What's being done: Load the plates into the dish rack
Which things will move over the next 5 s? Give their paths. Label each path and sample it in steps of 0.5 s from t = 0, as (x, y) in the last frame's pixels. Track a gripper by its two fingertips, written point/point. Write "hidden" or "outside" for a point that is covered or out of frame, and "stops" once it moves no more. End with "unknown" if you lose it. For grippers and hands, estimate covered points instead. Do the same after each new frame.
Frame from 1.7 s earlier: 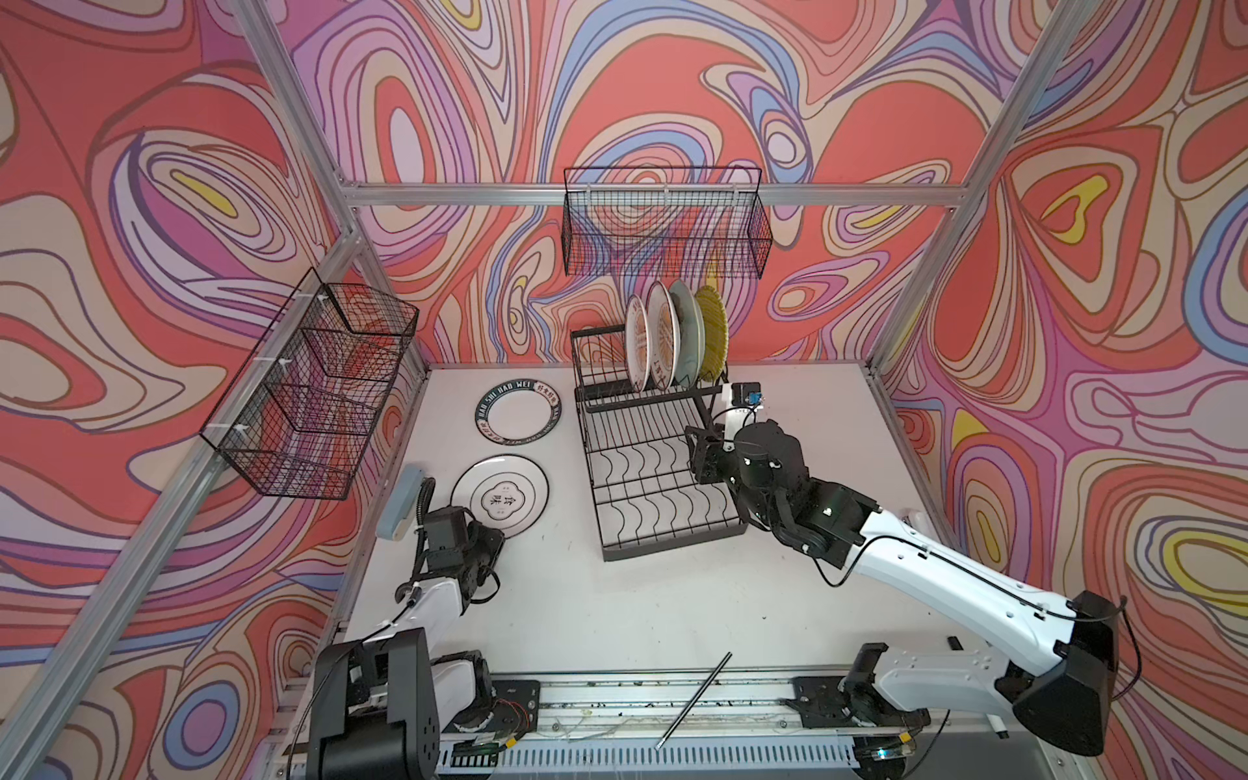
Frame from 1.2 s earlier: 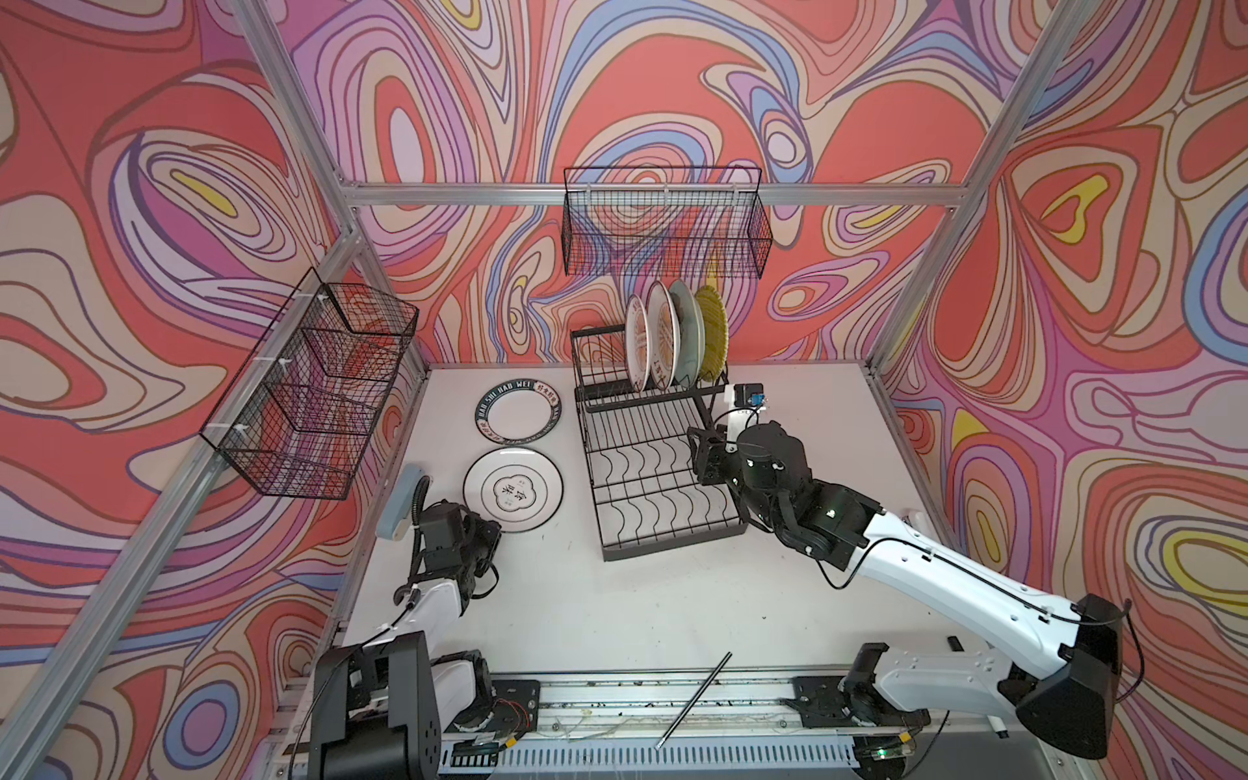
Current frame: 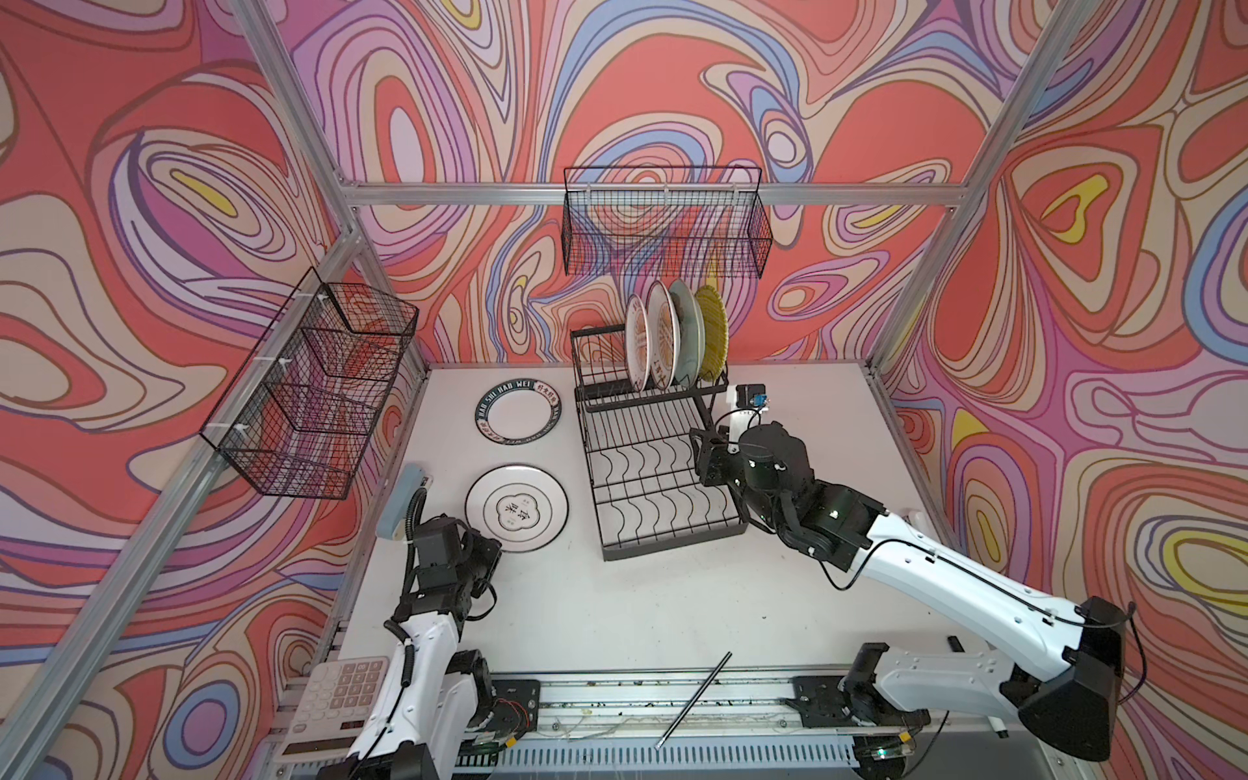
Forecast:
white plate with black emblem: (517, 507) (519, 499) (529, 489) (544, 478) (557, 478) (570, 482) (587, 483) (602, 484) (608, 486) (612, 487) (615, 478)
robot's left gripper: (495, 544)/(495, 542) (492, 537)/(492, 536) (499, 525)/(500, 523) (512, 514)/(513, 512) (523, 513)/(524, 512) (535, 516)/(536, 515) (557, 521)/(558, 520) (562, 511)/(563, 510) (572, 515)/(573, 515) stops
robot's right gripper: (691, 431)/(716, 430) (690, 433)/(714, 431) (684, 438)/(708, 436) (667, 446)/(694, 442) (644, 456)/(670, 451) (639, 468)/(665, 464) (644, 476)/(668, 474) (637, 483)/(656, 482) (639, 483)/(651, 483) stops

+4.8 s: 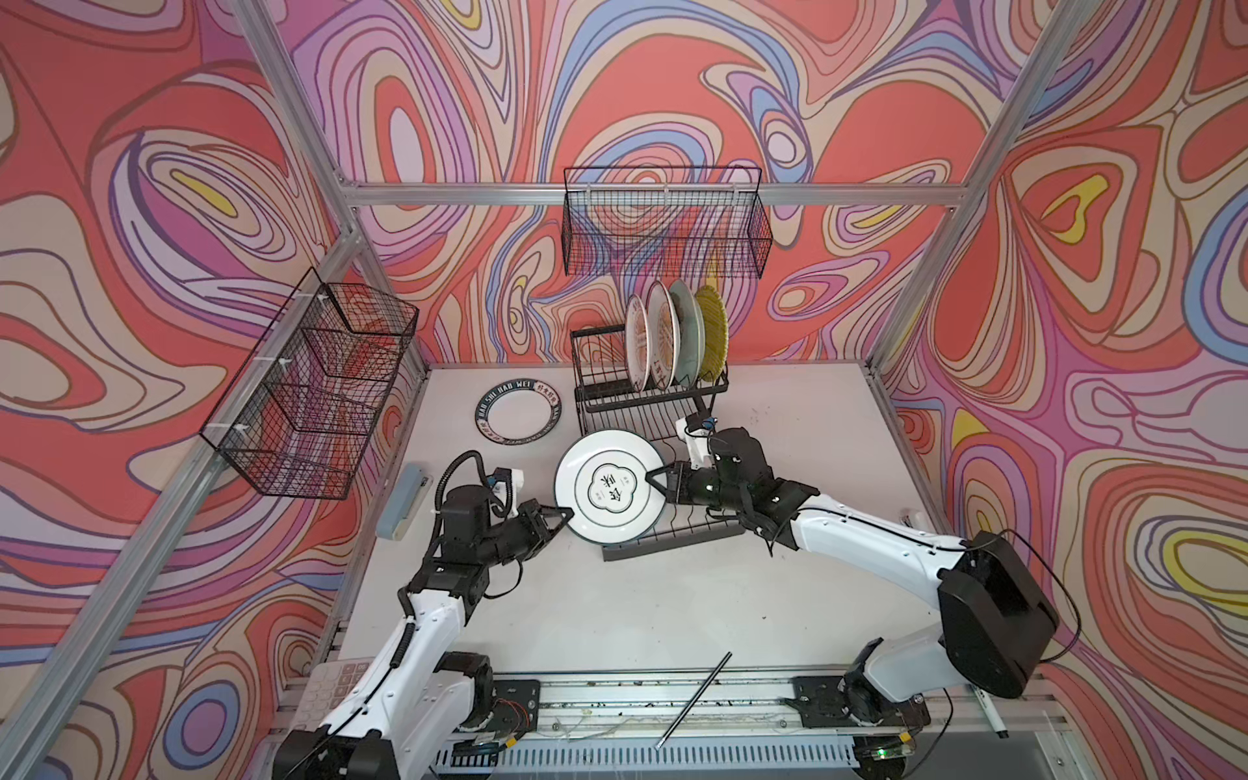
white plate with black emblem: (610, 486) (623, 468) (635, 450) (627, 409) (619, 355) (623, 325) (616, 321) stops
robot's left gripper: (572, 515)/(572, 514) (569, 520)/(578, 512) (564, 519)/(575, 509) (558, 498)/(571, 490) (545, 502)/(560, 495) (545, 503)/(560, 497) stops
robot's right gripper: (646, 477)/(647, 477) (649, 480)/(649, 480) (675, 456)/(675, 456) (678, 395)/(679, 395) (657, 349)/(658, 349) (659, 325)/(659, 325) (645, 320)/(646, 320) (632, 325)/(632, 325) stops

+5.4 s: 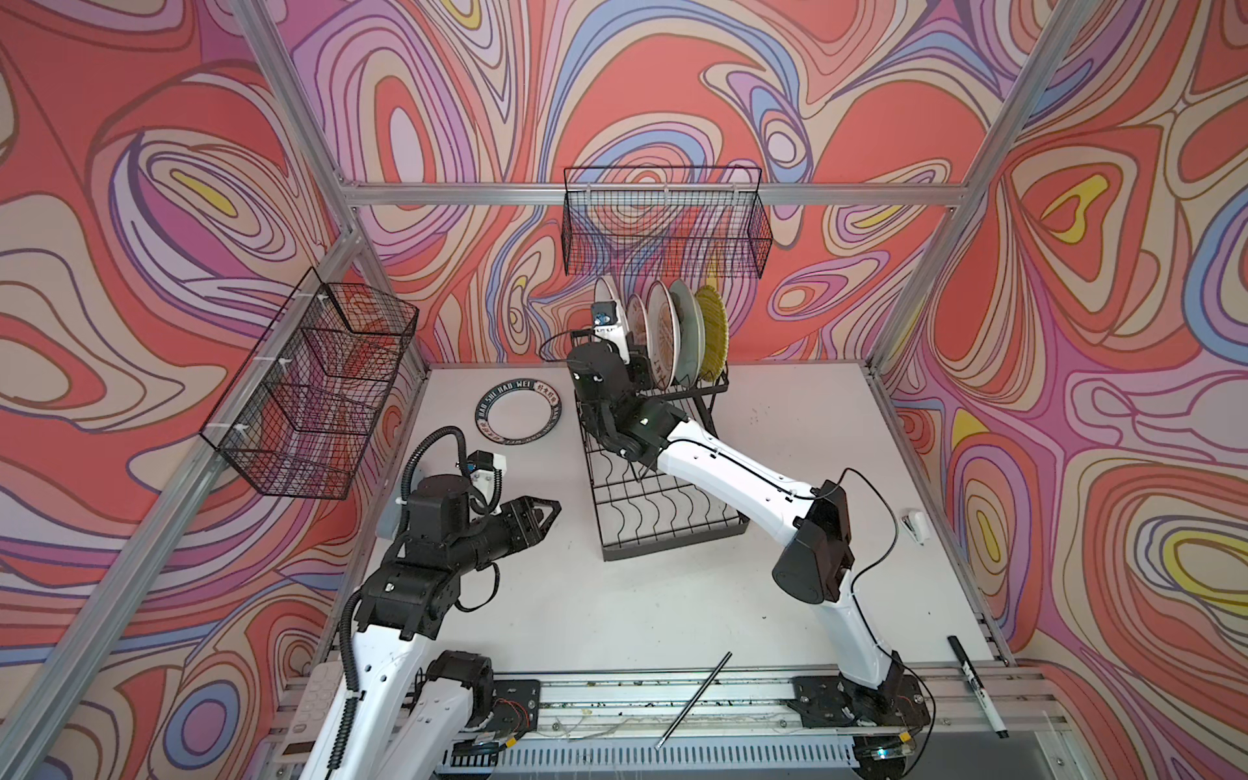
robot's left gripper: (544, 513)/(559, 506) (544, 514)/(560, 507) (544, 519)/(560, 512) (543, 519)/(560, 512) (540, 518)/(558, 511) (535, 515)/(554, 507) (528, 511)/(548, 500) (519, 494)/(538, 482) (521, 475)/(539, 464) (523, 458)/(538, 448) (522, 431)/(536, 424)
robot's right gripper: (629, 334)/(630, 334) (632, 335)/(633, 335) (628, 340)/(629, 340) (622, 338)/(634, 338) (601, 330)/(631, 327) (607, 331)/(648, 322) (662, 383)/(705, 369) (787, 421)/(840, 428) (786, 442)/(834, 452) (801, 438)/(848, 451) (802, 441)/(849, 455)

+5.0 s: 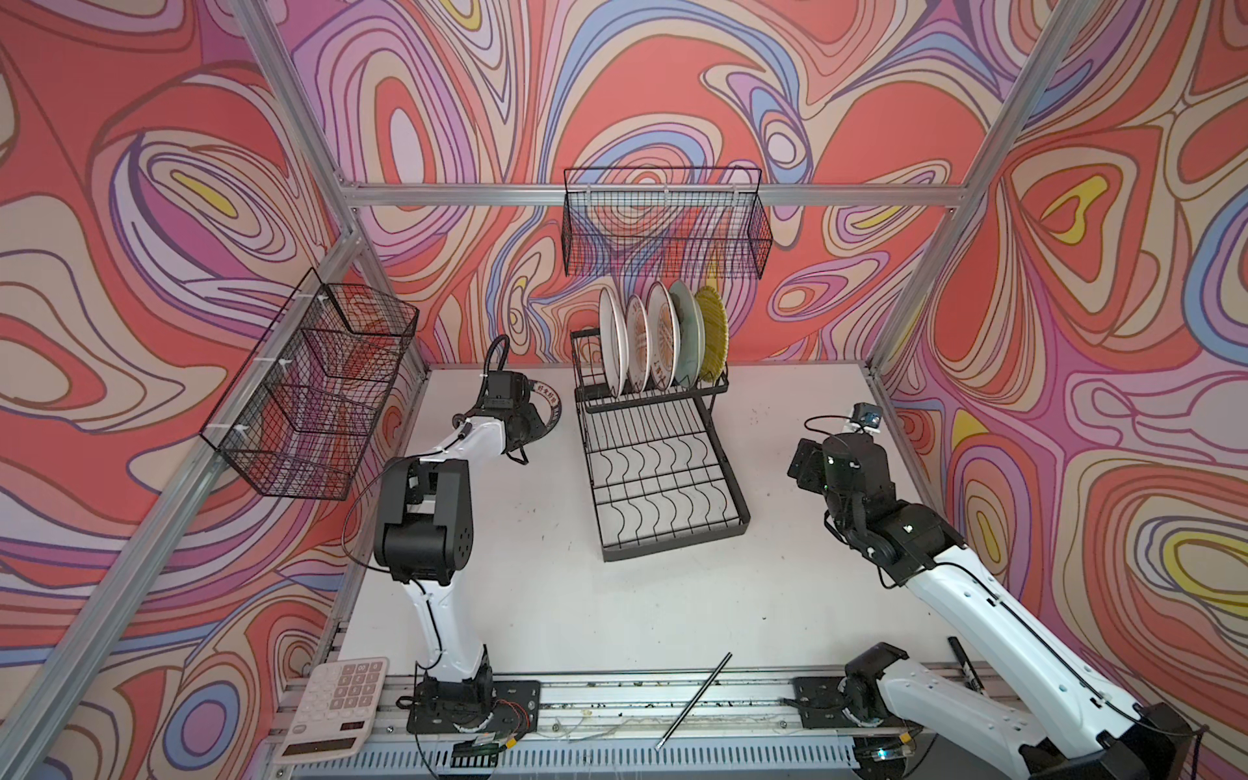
plate with green lettered rim: (519, 411) (519, 411) (520, 425) (523, 444) (528, 466) stops
robot's left gripper: (522, 431)/(536, 424) (523, 437)/(536, 430) (524, 447)/(536, 439) (535, 475)/(548, 466) (539, 500)/(552, 490) (517, 517)/(529, 504) (517, 520)/(529, 507) (510, 518)/(521, 504) (510, 514)/(519, 501) (512, 503)/(516, 497) (508, 484)/(509, 483)
robot's right gripper: (802, 441)/(849, 455) (814, 445)/(860, 459) (817, 447)/(864, 462) (819, 448)/(865, 462) (824, 449)/(872, 465) (824, 449)/(871, 464) stops

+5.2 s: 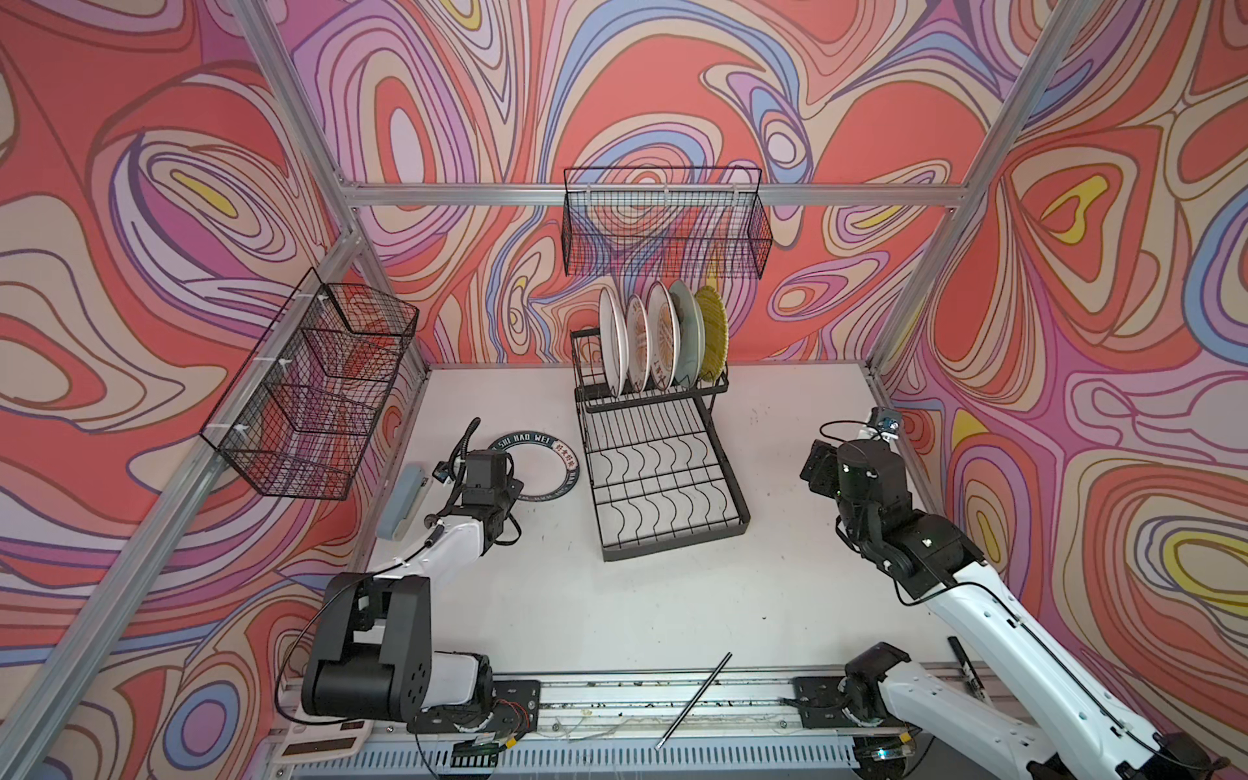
plate with green lettered rim: (532, 466) (525, 476) (529, 466) (550, 468) (575, 474) (604, 479) (625, 475) (636, 472) stops
robot's left gripper: (501, 489)/(501, 487) (492, 493)/(493, 491) (490, 480)/(491, 479) (507, 483)/(508, 482) (528, 486)/(529, 485) (552, 480)/(553, 479) (573, 475)/(574, 474) (584, 471)/(585, 470) stops
robot's right gripper: (817, 442)/(863, 457) (818, 442)/(864, 456) (816, 442)/(861, 456) (805, 444)/(850, 456) (793, 446)/(837, 457) (768, 444)/(808, 453) (730, 436)/(761, 443) (697, 438)/(716, 445) (679, 449)/(692, 453) (673, 458)/(677, 460) (675, 455)/(676, 456)

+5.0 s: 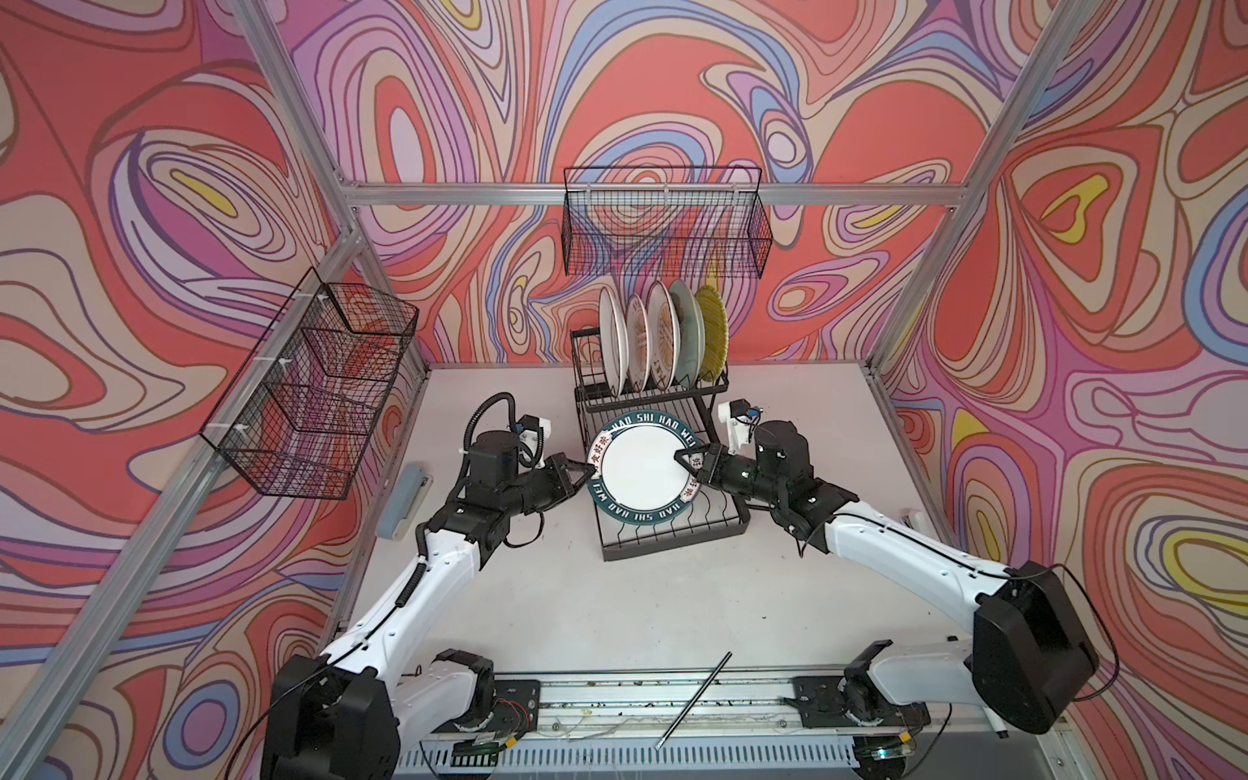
plate with green lettered rim: (643, 468) (645, 476) (653, 476) (648, 477) (639, 477) (618, 446) (604, 397) (584, 362) (585, 344) (593, 330) (590, 334)
robot's left gripper: (593, 470)/(594, 470) (586, 472)/(595, 468) (574, 477)/(584, 472) (560, 478)/(571, 473) (538, 475)/(549, 470) (536, 480)/(547, 474) (533, 485)/(544, 479) (523, 486)/(535, 481) (518, 490)/(531, 485) stops
robot's right gripper: (675, 455)/(676, 456) (674, 459)/(675, 459) (685, 457)/(686, 458) (685, 463)/(685, 463) (676, 463)/(677, 463) (651, 433)/(652, 433) (641, 388)/(642, 387) (612, 358)/(613, 358) (592, 345)/(593, 345) (618, 318)/(620, 318) (613, 323)/(614, 322)

